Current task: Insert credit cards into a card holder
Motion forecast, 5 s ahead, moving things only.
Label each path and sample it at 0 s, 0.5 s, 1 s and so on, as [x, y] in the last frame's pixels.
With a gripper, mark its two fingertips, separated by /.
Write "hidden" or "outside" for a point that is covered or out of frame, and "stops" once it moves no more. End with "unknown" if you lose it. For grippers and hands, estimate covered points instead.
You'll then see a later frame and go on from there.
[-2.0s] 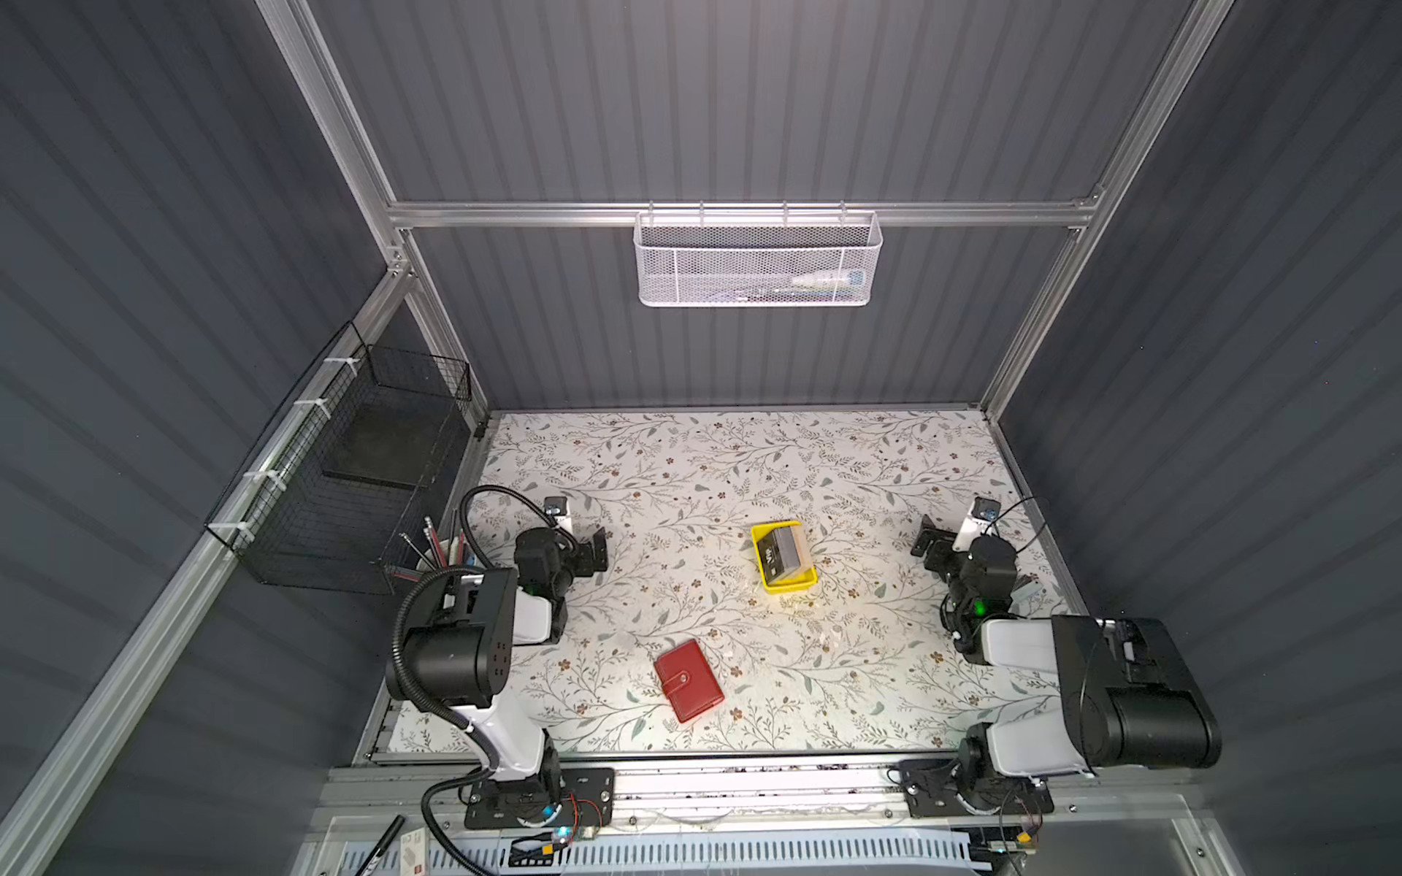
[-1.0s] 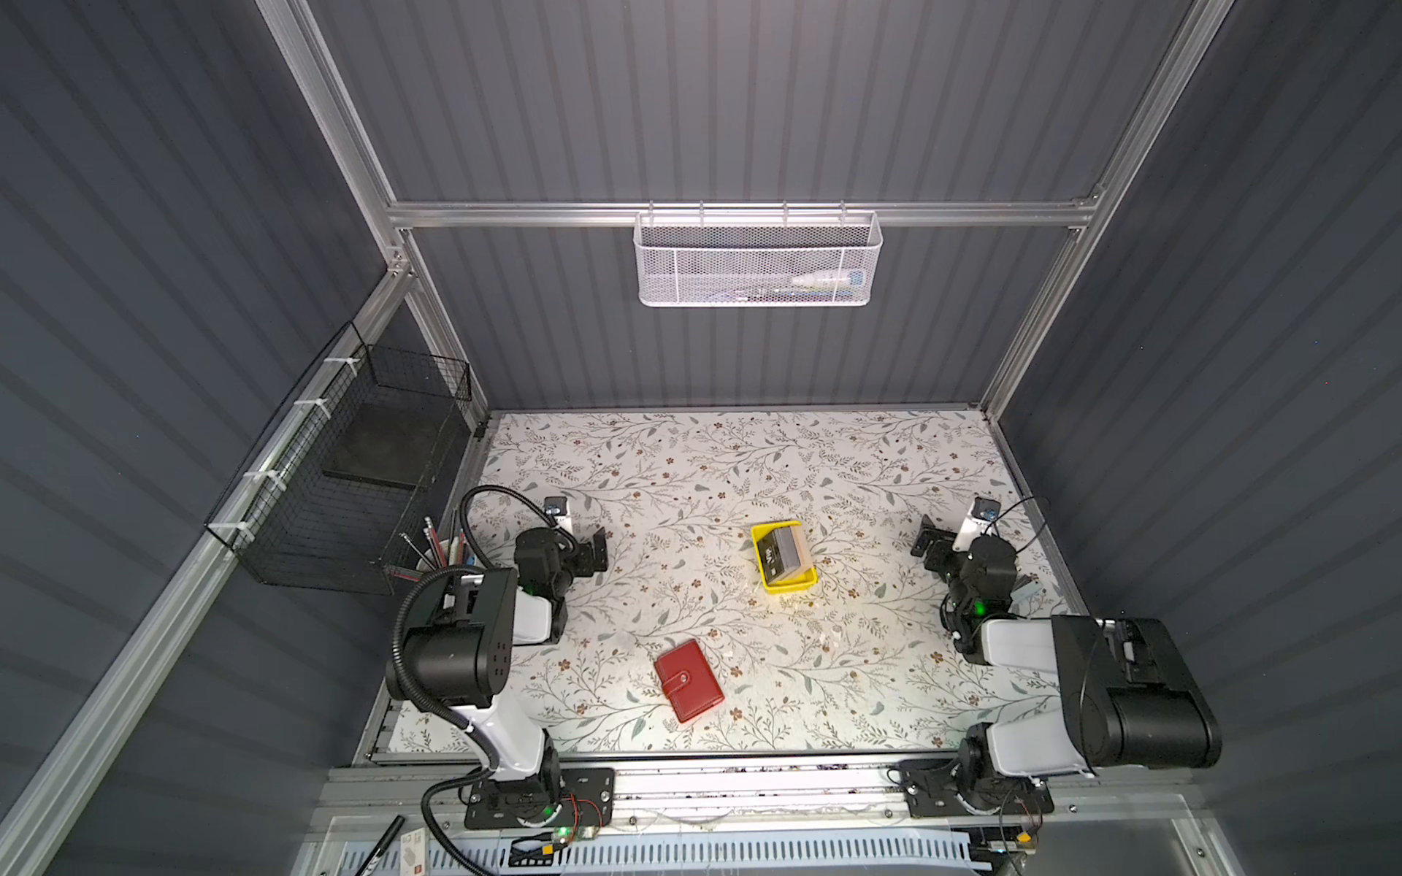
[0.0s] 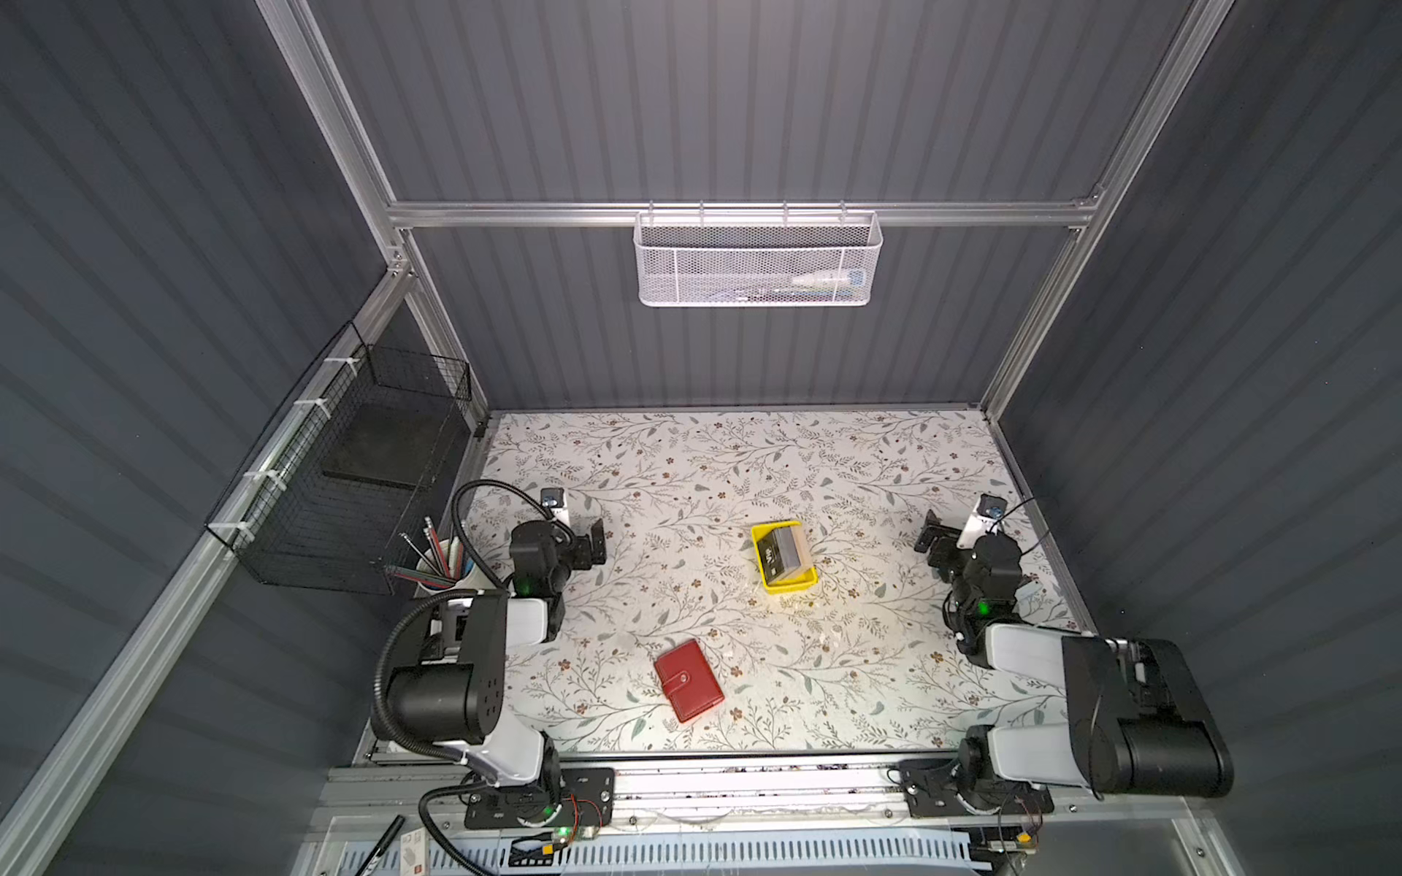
left gripper: [605, 558]/[602, 521] [631, 526]/[629, 488] [656, 558]/[651, 523] [682, 589]/[672, 558] [690, 626]/[677, 593] [692, 661]/[683, 624] [690, 661]/[681, 624] [686, 666]/[677, 629] [688, 683]/[679, 646] [716, 681]/[705, 644] [731, 665]/[717, 631]
right gripper: [916, 547]/[929, 512] [922, 526]/[938, 488] [873, 571]/[875, 536] [824, 617]/[812, 583] [800, 639]/[784, 609] [784, 609]/[775, 578] [782, 587]/[773, 561] [789, 574]/[782, 547] [806, 615]/[789, 589] [821, 618]/[802, 587] [828, 626]/[808, 593]

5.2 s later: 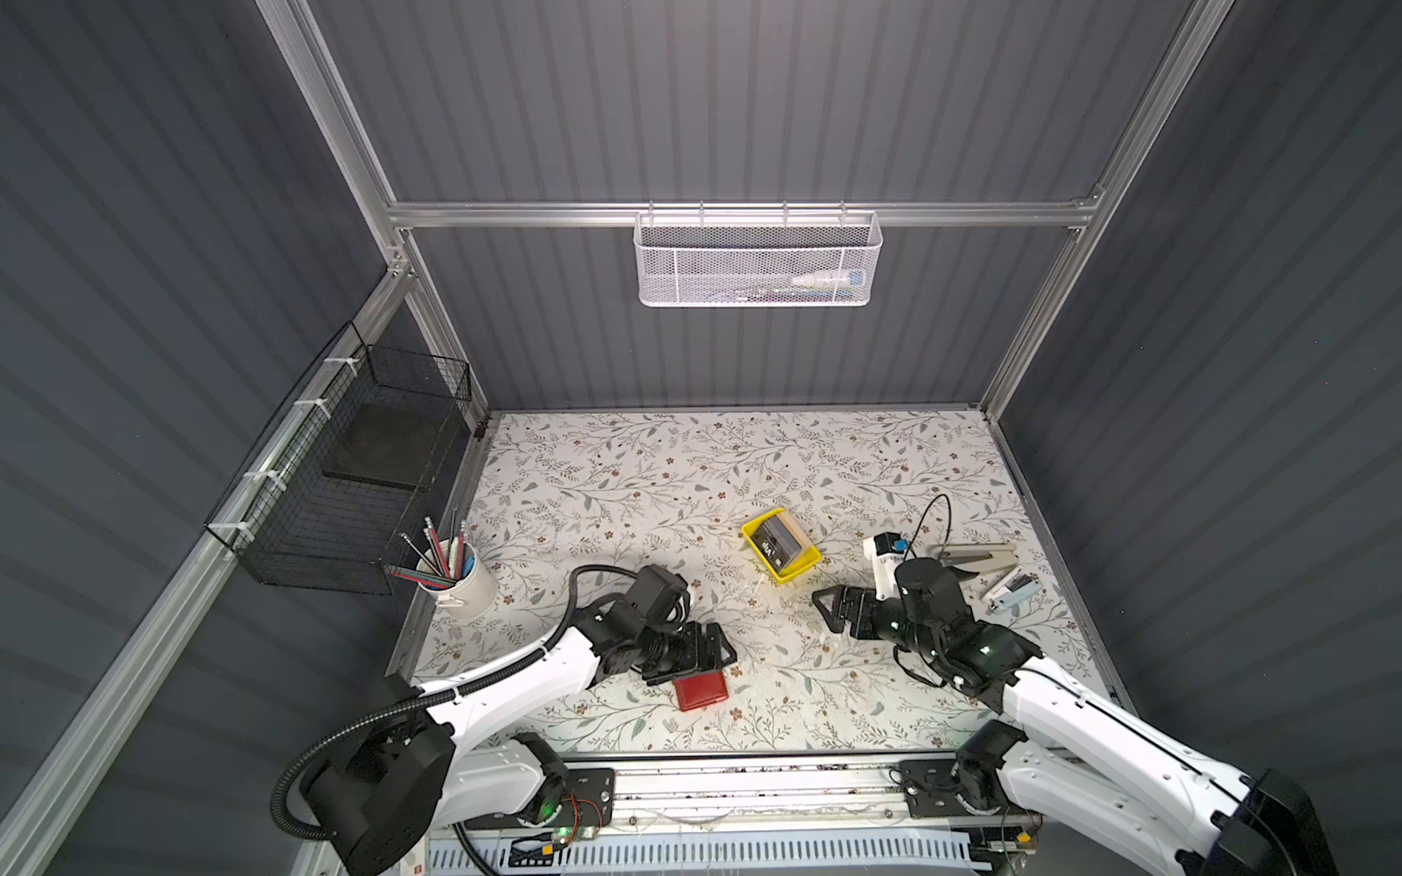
red card holder: [697, 677] [697, 675] [697, 675] [697, 674] [700, 672] [719, 665] [751, 654] stops
left gripper: [736, 659]/[721, 626] [734, 646]/[716, 618] [731, 650]/[715, 620] [724, 658]/[713, 626] [710, 671]/[702, 638] [735, 661]/[724, 630] [767, 630]/[750, 602] [753, 606]/[734, 582] [735, 596]/[713, 577] [729, 595]/[706, 579] [725, 600]/[702, 583]
right gripper: [830, 629]/[810, 596] [824, 639]/[802, 607] [820, 643]/[797, 610] [813, 642]/[790, 610] [805, 642]/[786, 610] [808, 639]/[790, 604] [813, 645]/[794, 610] [805, 667]/[788, 635] [785, 664]/[774, 637] [776, 651]/[768, 626] [756, 626]/[746, 605]

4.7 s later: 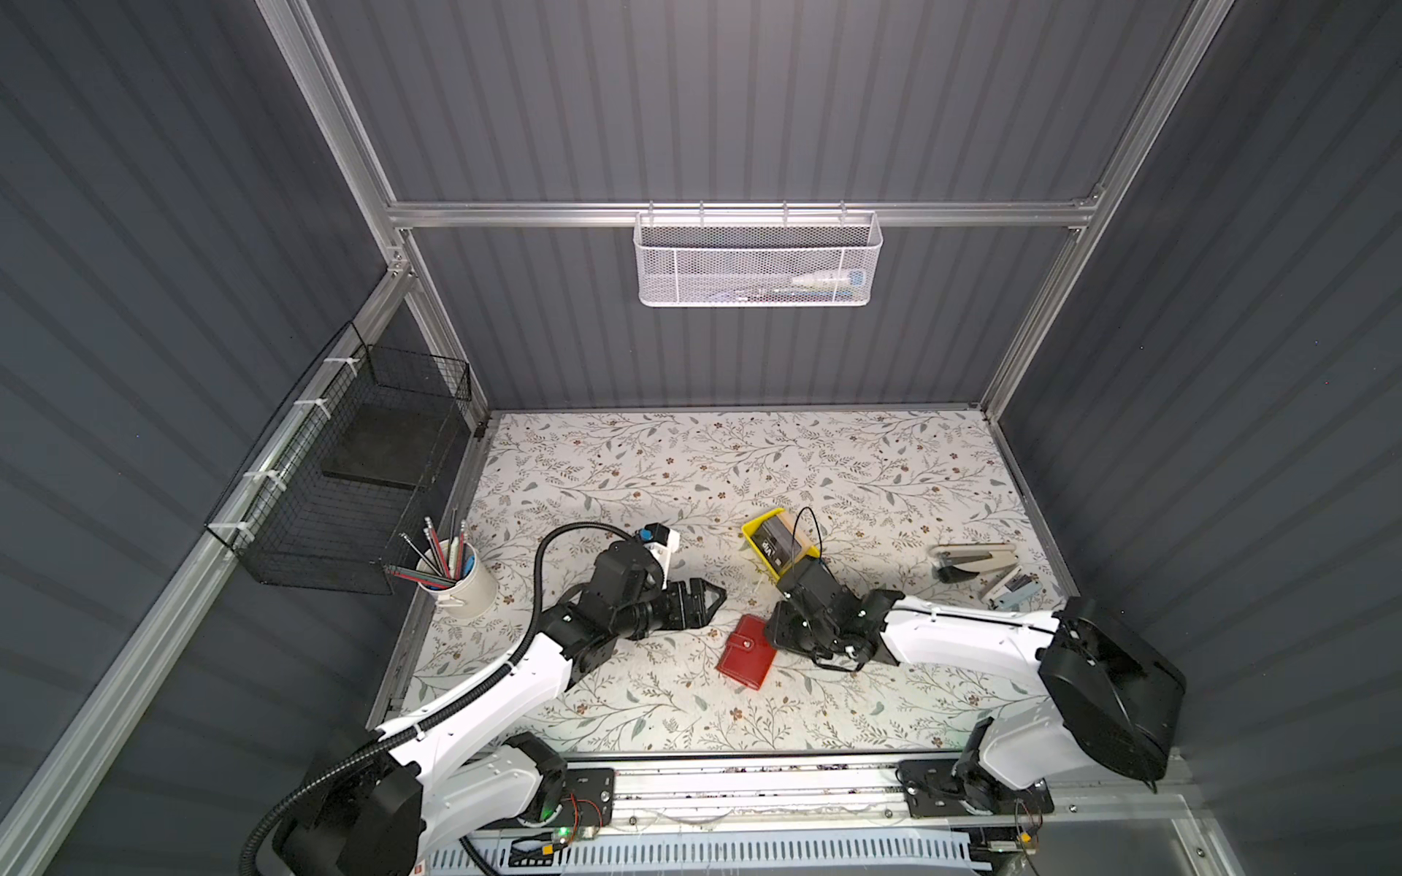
red card holder: [749, 650] [747, 648] [747, 648] [747, 648] [749, 648] [755, 644] [763, 638] [767, 635] [771, 637] stops
left gripper: [727, 596]/[703, 580] [723, 604]/[701, 585] [736, 612]/[716, 588] [759, 610]/[743, 582] [772, 611]/[755, 582] [771, 619]/[755, 590] [768, 628]/[754, 600] [773, 615]/[758, 587] [781, 612]/[767, 583] [784, 637]/[770, 610] [775, 666]/[760, 637]
right gripper: [773, 644]/[767, 620] [740, 611]/[727, 591] [759, 686]/[747, 662] [761, 711]/[753, 684] [767, 705]/[761, 677] [780, 691]/[771, 663] [793, 675]/[781, 648] [793, 678]/[777, 656] [792, 681]/[775, 663] [807, 667]/[791, 648] [819, 650]/[804, 629]

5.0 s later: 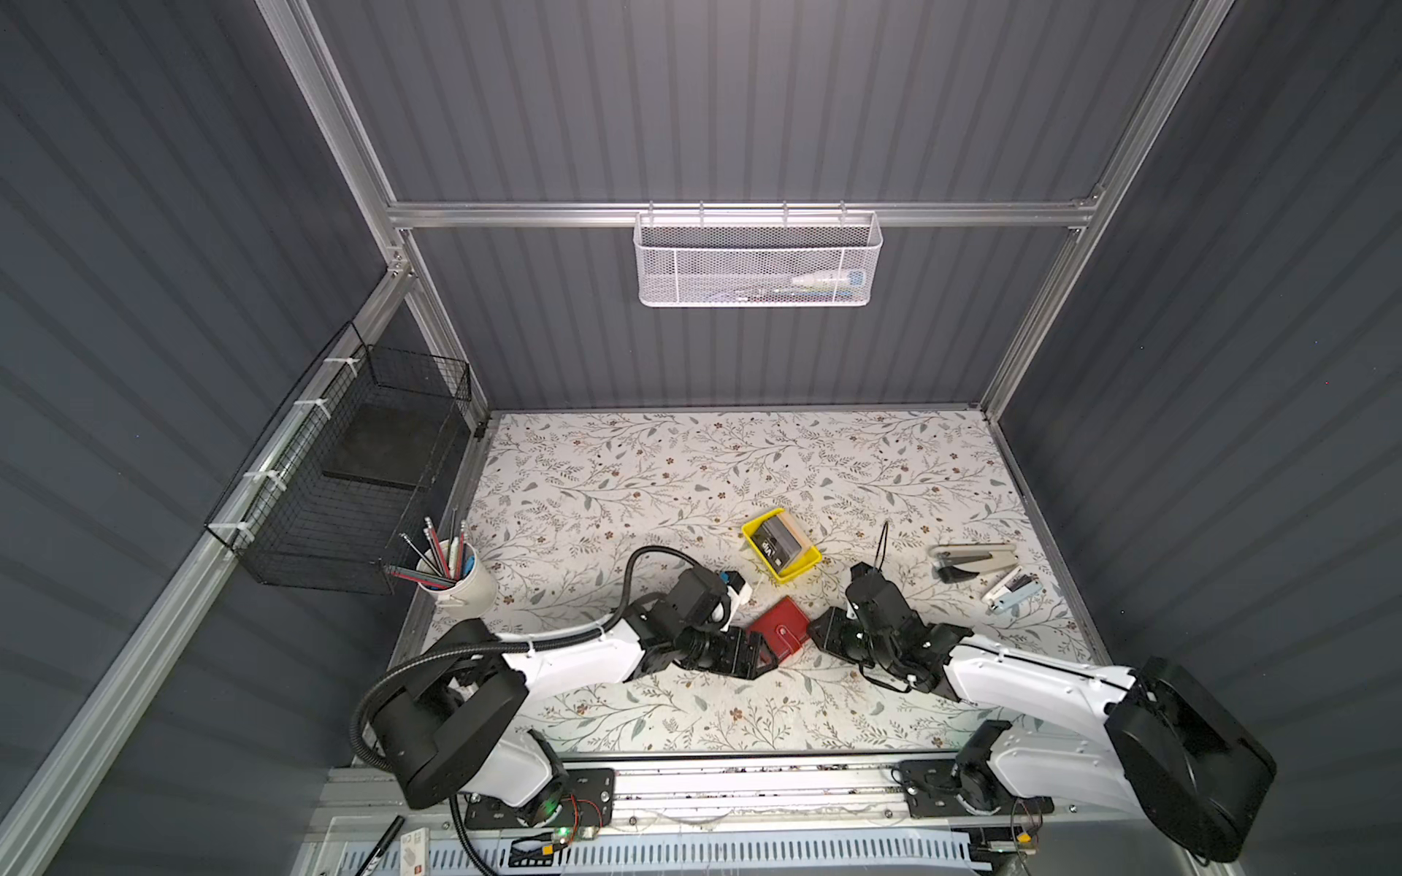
left gripper: [775, 666]/[760, 637] [778, 635]/[767, 609] [782, 631]/[769, 604] [784, 636]/[765, 611] [780, 633]/[760, 607] [791, 642]/[769, 616] [792, 638]/[770, 612] stops

